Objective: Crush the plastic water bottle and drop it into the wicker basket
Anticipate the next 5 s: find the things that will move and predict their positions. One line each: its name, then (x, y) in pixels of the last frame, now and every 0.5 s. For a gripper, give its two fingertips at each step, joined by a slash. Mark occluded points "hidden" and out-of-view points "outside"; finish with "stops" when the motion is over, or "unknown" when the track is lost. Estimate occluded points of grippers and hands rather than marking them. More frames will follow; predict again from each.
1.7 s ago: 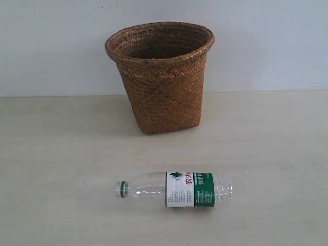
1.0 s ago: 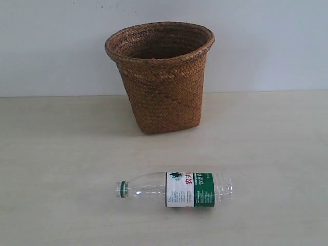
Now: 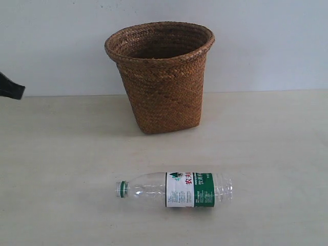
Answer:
clear plastic water bottle: (174, 190) (174, 190) (174, 190) (175, 190) (176, 190) (178, 191) (177, 192) (175, 191) (176, 190) (177, 192) (179, 195)
robot's left gripper: outside (95, 137)/(95, 139) (114, 161)/(111, 195) (132, 174)/(127, 208) (133, 187)/(131, 205) (134, 186)/(131, 204) (133, 186)/(131, 204) (133, 186)/(132, 204) (133, 186)/(132, 204) (135, 190)/(133, 207) (135, 190)/(133, 208)
robot's right gripper: outside (258, 96)/(258, 96) (215, 134)/(216, 134) (210, 144)/(210, 144) (205, 154)/(205, 154) (176, 173)/(176, 173) (172, 185)/(172, 185) (171, 189)/(171, 189) (172, 192)/(172, 192) (189, 178)/(189, 178) (195, 181)/(195, 181)

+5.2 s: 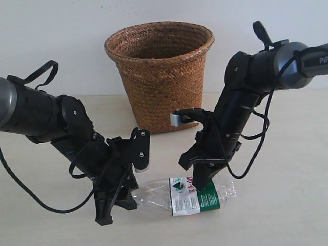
clear plastic water bottle: (179, 196) (179, 197) (180, 193) (181, 188) hidden hidden hidden hidden hidden hidden hidden
robot's left gripper: (135, 190)/(133, 208) (135, 190)/(133, 208) (135, 190)/(133, 208) (137, 178)/(135, 196) (144, 96)/(141, 115) outside/(155, 36) (140, 21)/(141, 24) (63, 63)/(65, 64) (11, 83)/(13, 84) outside outside
robot's right gripper: (196, 185)/(196, 185) (201, 200)/(201, 200) (206, 163)/(206, 163) (265, 117)/(265, 117) (278, 131)/(278, 131) (277, 128)/(277, 128) (280, 125)/(280, 125) outside outside outside outside

